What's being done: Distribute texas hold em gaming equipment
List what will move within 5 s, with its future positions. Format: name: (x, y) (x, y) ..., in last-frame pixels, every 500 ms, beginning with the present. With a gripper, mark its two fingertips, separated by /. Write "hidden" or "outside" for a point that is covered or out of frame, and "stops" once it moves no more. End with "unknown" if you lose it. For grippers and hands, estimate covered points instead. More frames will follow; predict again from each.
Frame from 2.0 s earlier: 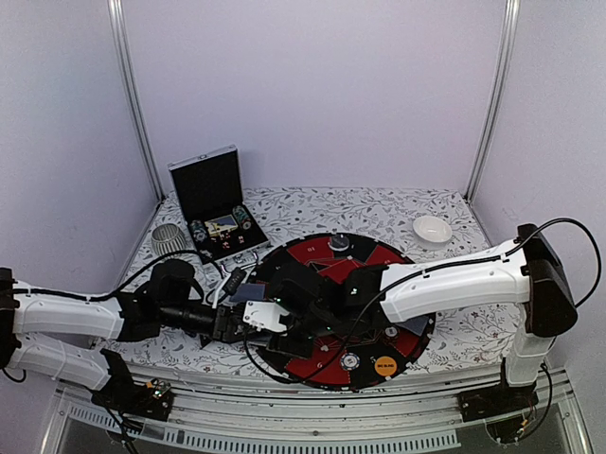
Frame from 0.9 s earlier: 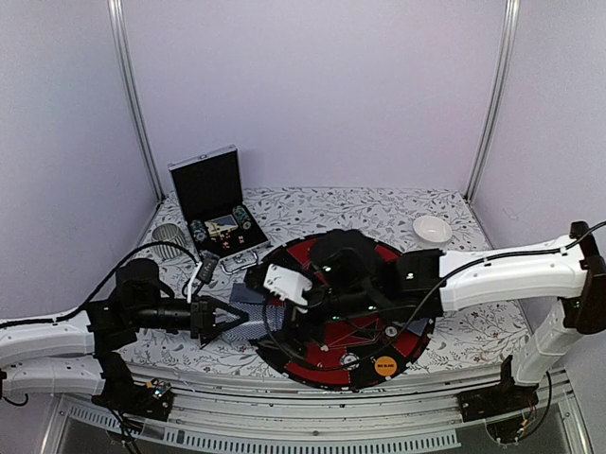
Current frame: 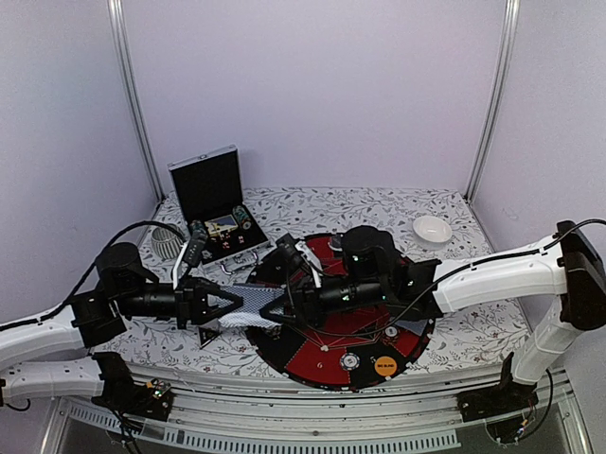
deck of blue-backed playing cards: (248, 307) (250, 311) (260, 309) (270, 307) (279, 305) (273, 305) (272, 303) stops
blue-backed playing card: (248, 306) (251, 310) (261, 308) (271, 306) (280, 304) (274, 304) (273, 302) stops
robot's left gripper: (242, 299)/(242, 301) (245, 302)/(245, 304) (236, 278)/(242, 308) (273, 301)/(275, 356) (265, 267)/(273, 322) (276, 283)/(278, 328) (271, 275)/(275, 321) (272, 281)/(275, 319) stops
robot's right gripper: (261, 313)/(268, 305) (256, 319)/(259, 315) (271, 315)/(273, 313) (283, 311)/(285, 310) (282, 311)/(284, 310) (273, 309)/(275, 308) stops

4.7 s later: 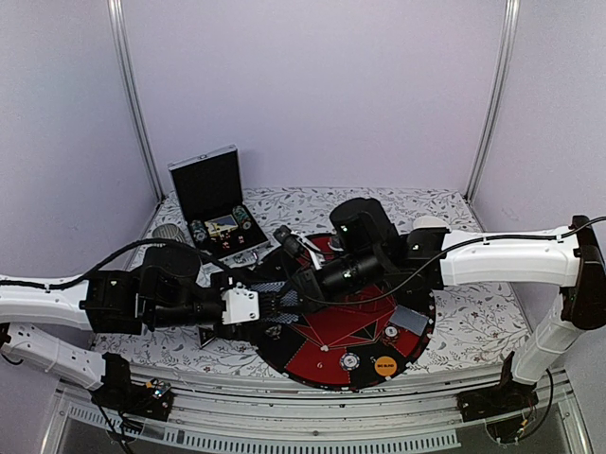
robot's right gripper: (270, 308)/(272, 307) (266, 302)/(275, 300) (274, 301)/(286, 298) (275, 301)/(286, 299) (278, 299)/(288, 297) (267, 303)/(281, 299) (279, 297)/(291, 294) (281, 300)/(290, 297) (283, 299)/(294, 296) (282, 292)/(290, 290) (290, 293)/(296, 291)

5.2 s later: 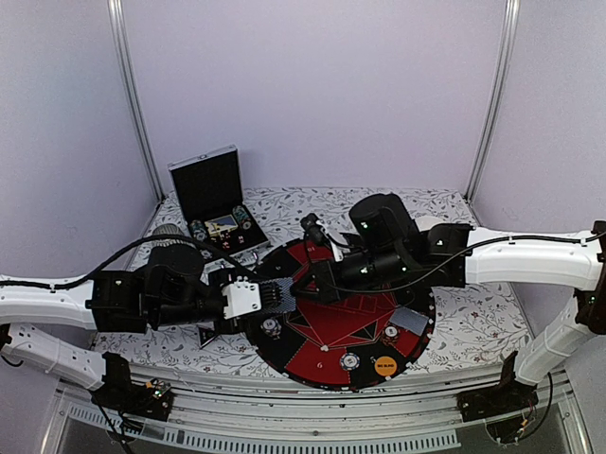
blue-backed playing card: (267, 295) (267, 296) (265, 297) (267, 295) (269, 294) (273, 294) (277, 294) (280, 294) (284, 293) (287, 292) (297, 280)
robot's right gripper: (291, 292)/(298, 290) (269, 297)/(283, 293) (265, 299)/(268, 299) (267, 298)/(270, 297) (268, 294)/(278, 292) (284, 292)/(295, 289) (288, 292)/(296, 290) (292, 292)/(300, 290) (300, 289)/(304, 289) (305, 287)/(305, 287) (312, 278)/(313, 278)

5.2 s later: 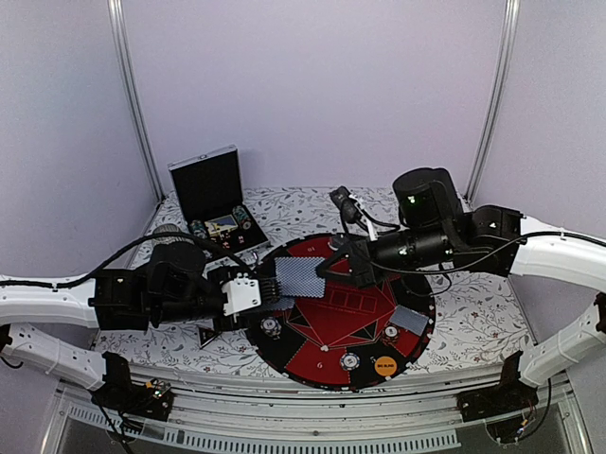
deck of blue-backed playing cards: (265, 295) (262, 291) (258, 285) stops
blue-backed playing card: (300, 276) (316, 240) (298, 250) hidden hidden hidden hidden hidden hidden hidden hidden
blue-backed playing card: (267, 294) (264, 290) (260, 284) (258, 281) (258, 281) (259, 282) stops
robot's left gripper: (266, 280)/(271, 309) (265, 281)/(269, 310) (256, 269)/(263, 298) stops
robot's right gripper: (318, 272)/(318, 271) (362, 214)/(363, 214) (275, 248)/(275, 248) (253, 284)/(253, 285) (257, 281)/(267, 285) (286, 212)/(318, 210) (272, 264)/(298, 248) (259, 285)/(287, 270) (267, 279)/(297, 265) (273, 280)/(303, 267) (276, 278)/(291, 271)

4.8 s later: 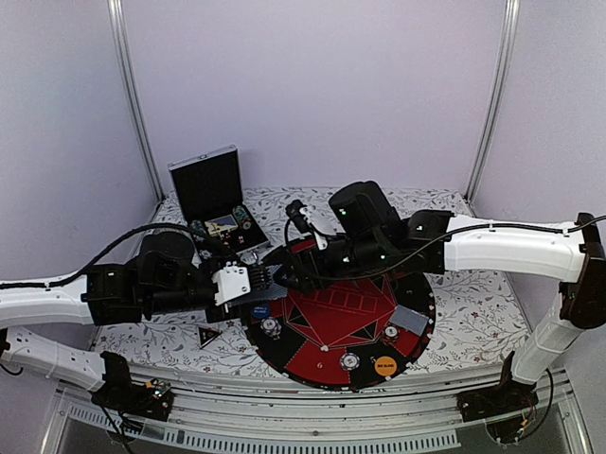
blue-backed playing card: (261, 283) (265, 281) (267, 280) (273, 278) (275, 278) (285, 280) (342, 282) (399, 285) (414, 307) (413, 312) (411, 315)
robot's right gripper: (276, 279)/(296, 269) (281, 275)/(289, 271) (284, 271)/(285, 270) (289, 266)/(290, 265) (284, 271)/(295, 266) (288, 275)/(290, 274) (304, 256)/(305, 256) (409, 277)/(410, 277) (424, 309)/(424, 309) (418, 300)/(438, 316) (432, 239)/(454, 254)

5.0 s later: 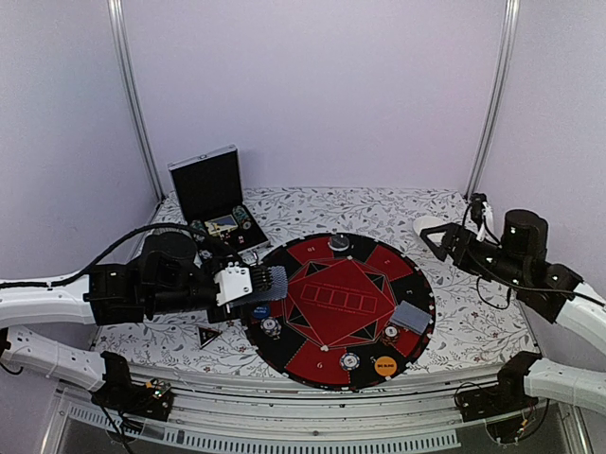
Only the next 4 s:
blue-backed playing card: (260, 284) (260, 284) (261, 284) (261, 284) (261, 284) (267, 282) (270, 282) (274, 281) (275, 280)
robot's right gripper: (419, 235)/(441, 247) (281, 269)/(297, 262) (263, 283)/(281, 273) (274, 277)/(296, 267) (265, 283)/(283, 273) (274, 278)/(293, 269) (279, 278)/(286, 275) (281, 277)/(288, 274) (290, 270)/(291, 269)

